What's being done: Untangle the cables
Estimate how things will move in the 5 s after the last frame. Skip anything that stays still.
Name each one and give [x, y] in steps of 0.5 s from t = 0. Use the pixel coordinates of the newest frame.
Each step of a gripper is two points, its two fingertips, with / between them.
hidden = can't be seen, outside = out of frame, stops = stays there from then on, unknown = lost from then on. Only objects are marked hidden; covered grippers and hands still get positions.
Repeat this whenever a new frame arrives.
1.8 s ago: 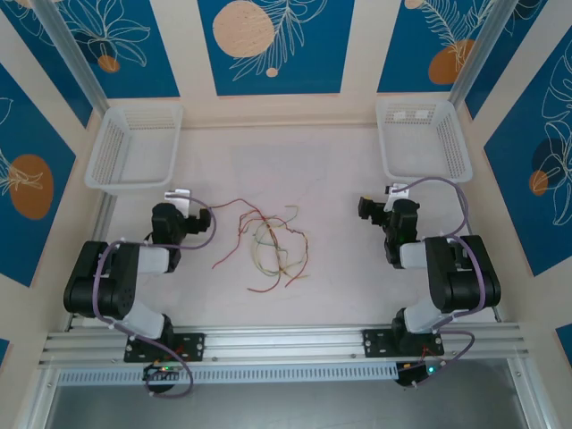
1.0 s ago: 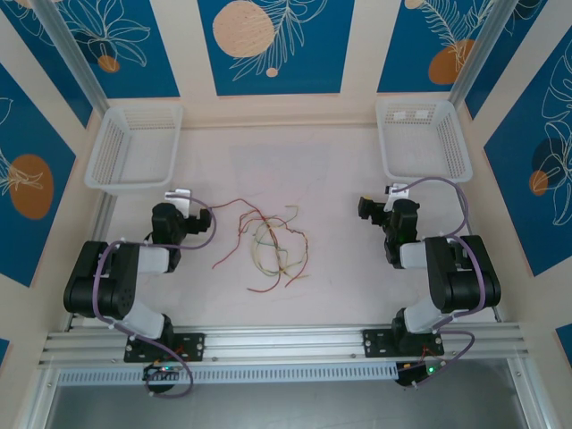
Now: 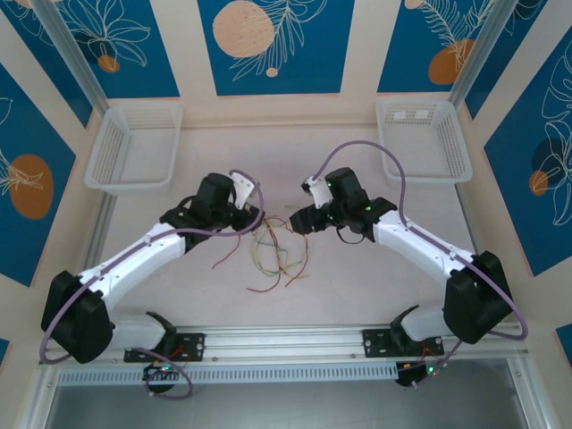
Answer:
red cable: [290, 240] [290, 240] [288, 240] [284, 240] [285, 228] [292, 209] [290, 204] [287, 206] [294, 206] [287, 206] [280, 205]
long yellow-green cable: [272, 242] [272, 242] [270, 243] [267, 241] [269, 231] [276, 217] [273, 213] [272, 211] [273, 215] [266, 214] [259, 214]
robot's left gripper: [245, 203]/[261, 212] [246, 218]/[264, 228] [245, 218]/[263, 227] [240, 214]/[260, 223] [234, 210]/[255, 220] [228, 197]/[250, 206] [252, 206]/[268, 218] [258, 203]/[266, 209] [256, 206]/[256, 206] [243, 206]/[243, 206] [241, 208]/[241, 208]
robot's right gripper: [293, 220]/[308, 212] [289, 229]/[303, 224] [286, 231]/[293, 228] [283, 235]/[291, 232] [284, 224]/[286, 223] [292, 208]/[293, 208] [293, 204]/[294, 203] [291, 207]/[292, 207] [302, 206]/[302, 206] [304, 205]/[304, 205] [311, 203]/[311, 203]

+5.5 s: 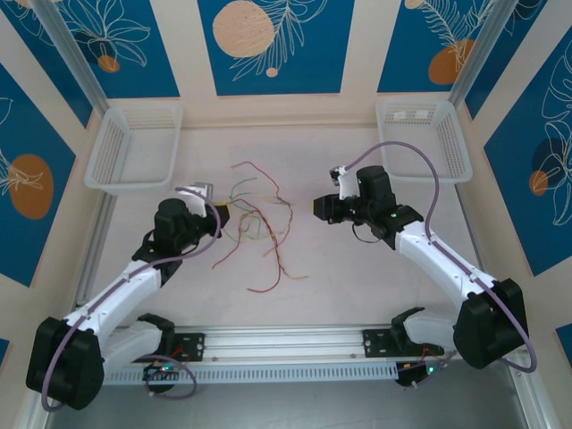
red cable: [273, 204] [283, 212] [290, 216] [293, 216] [294, 215] [305, 207] [329, 202] [318, 208] [307, 211] [308, 209] [316, 204]
long yellow-green cable: [253, 213] [259, 216] [262, 217] [263, 218] [263, 217] [272, 217] [290, 217] [281, 217] [277, 217] [283, 221] [290, 223]
robot's left gripper: [229, 206]/[229, 206] [244, 208]/[244, 208] [249, 212]/[249, 212] [249, 211]/[249, 211] [249, 211]/[250, 211] [240, 210]/[240, 210] [242, 209]/[242, 209] [240, 209]/[241, 209] [247, 208]/[247, 208] [241, 204]/[250, 207] [235, 202]/[252, 209]
robot's right gripper: [312, 205]/[316, 204] [290, 200]/[299, 195] [282, 200]/[290, 196] [297, 191]/[311, 185] [290, 203]/[298, 200] [304, 188]/[304, 188] [330, 191]/[330, 191] [323, 196]/[323, 196] [305, 199]/[305, 199] [305, 198]/[305, 198] [314, 192]/[314, 192]

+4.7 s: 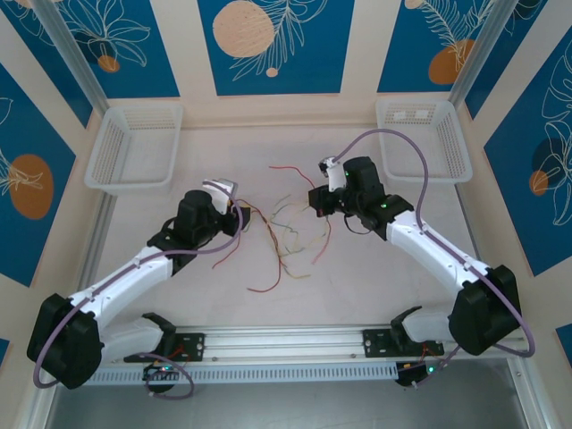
red cable: [312, 206] [317, 203] [315, 202] [313, 203] [310, 205] [301, 208] [288, 190] [285, 189] [289, 190] [303, 200] [309, 202]
long yellow-green cable: [288, 223] [292, 223] [292, 223] [292, 223] [292, 223] [290, 220] [282, 211] [278, 209] [274, 207] [280, 210] [282, 212]
robot's left gripper: [234, 203]/[248, 208] [252, 201]/[268, 212] [289, 226]/[299, 246] [302, 230]/[308, 247] [306, 240]/[307, 244] [305, 233]/[305, 234] [298, 219]/[298, 219] [297, 217]/[297, 218] [282, 214]/[282, 214] [261, 208]/[262, 209] [251, 203]/[252, 203]
robot's right gripper: [309, 194]/[310, 194] [315, 194]/[315, 194] [313, 192]/[313, 192] [311, 194]/[311, 194] [311, 193]/[311, 193] [304, 192]/[318, 193] [312, 211]/[325, 214] [300, 217]/[303, 218] [317, 210]/[317, 210] [327, 210]/[327, 210] [326, 209]/[326, 209]

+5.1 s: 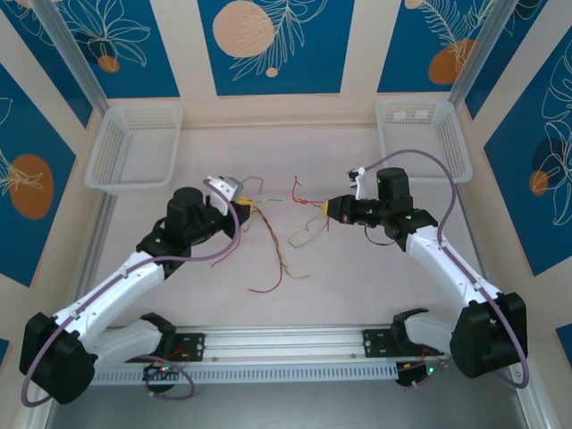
red cable: [309, 202] [306, 202] [291, 202] [285, 204] [305, 217] [309, 234] [307, 242] [302, 242] [305, 225] [322, 198] [340, 194]
long yellow-green cable: [282, 213] [280, 214] [271, 207] [274, 204] [282, 211] [285, 217] [286, 220] [281, 219] [277, 210] [282, 199] [295, 198]
robot's left gripper: [248, 201]/[248, 201] [241, 200]/[242, 200] [259, 199]/[260, 199] [270, 200]/[270, 200] [271, 210]/[272, 210] [274, 224]/[274, 224] [274, 225]/[275, 226] [257, 221]/[257, 222] [252, 214]/[252, 215] stops
robot's right gripper: [326, 207]/[326, 207] [319, 209]/[319, 209] [279, 223]/[279, 223] [269, 217]/[278, 214] [322, 191]/[337, 182] [303, 206]/[312, 200] [299, 227]/[304, 216] [301, 234]/[308, 223] [305, 227]/[305, 227] [333, 197]/[333, 197] [356, 192]/[356, 192]

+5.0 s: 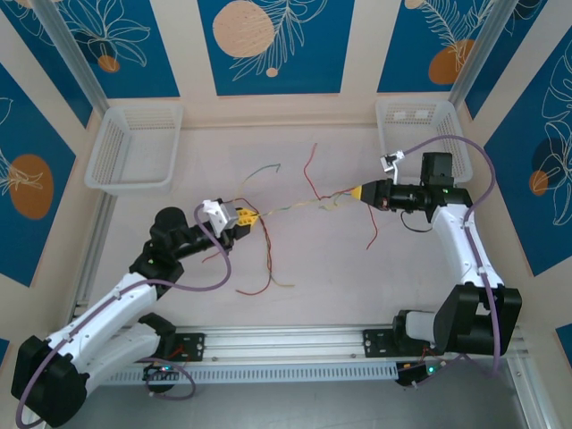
red cable: [340, 194] [367, 186] [380, 185] [376, 184] [368, 181] [359, 180] [348, 183] [334, 186] [313, 193] [309, 196] [306, 201]
long yellow-green cable: [295, 198] [313, 199] [317, 198] [313, 195] [307, 191] [301, 193] [295, 206] [287, 216] [270, 221] [264, 223] [260, 222]
robot's left gripper: [254, 214]/[254, 215] [248, 209]/[248, 210] [239, 205]/[240, 205] [241, 192]/[241, 192] [252, 195]/[252, 195] [254, 199]/[254, 199] [247, 187]/[266, 207] [281, 192]/[292, 212] [285, 194]/[296, 214] [283, 175]/[293, 186] [291, 176]/[294, 179]
robot's right gripper: [356, 192]/[356, 192] [387, 183]/[387, 184] [399, 183]/[399, 183] [367, 179]/[367, 179] [342, 179]/[342, 179] [342, 184]/[342, 184] [345, 185]/[345, 185] [338, 177]/[339, 177] [310, 192]/[310, 192] [304, 196]/[304, 196] [301, 202]/[301, 202]

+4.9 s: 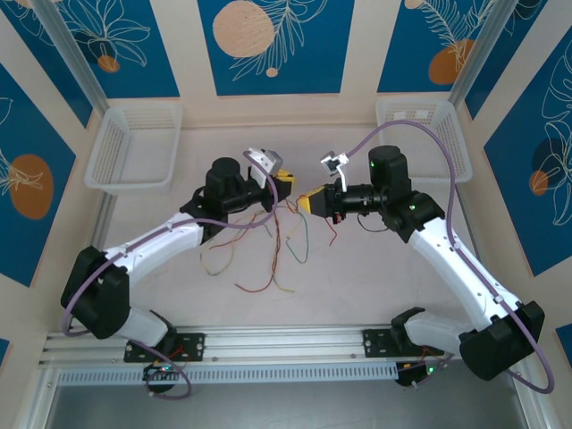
red cable: [307, 202] [303, 199] [300, 197] [297, 195] [296, 195] [296, 196] [299, 193] [297, 190] stops
long yellow-green cable: [260, 223] [258, 220] [257, 218] [255, 216] [253, 216] [251, 215] [254, 213] stops
robot's left gripper: [291, 176]/[294, 180] [288, 173]/[289, 173] [283, 170]/[284, 171] [281, 160]/[281, 161] [279, 159]/[280, 160] [279, 158]/[280, 159] [273, 156]/[274, 157] [274, 156]/[275, 157] stops
robot's right gripper: [300, 202]/[300, 202] [305, 199]/[305, 199] [313, 201]/[332, 194] [307, 242]/[314, 224] [315, 217]/[330, 206] [305, 218]/[319, 202] [327, 219]/[342, 197] [281, 237]/[295, 214] [295, 215]/[316, 192] [293, 206]/[310, 185] [297, 193]/[297, 193]

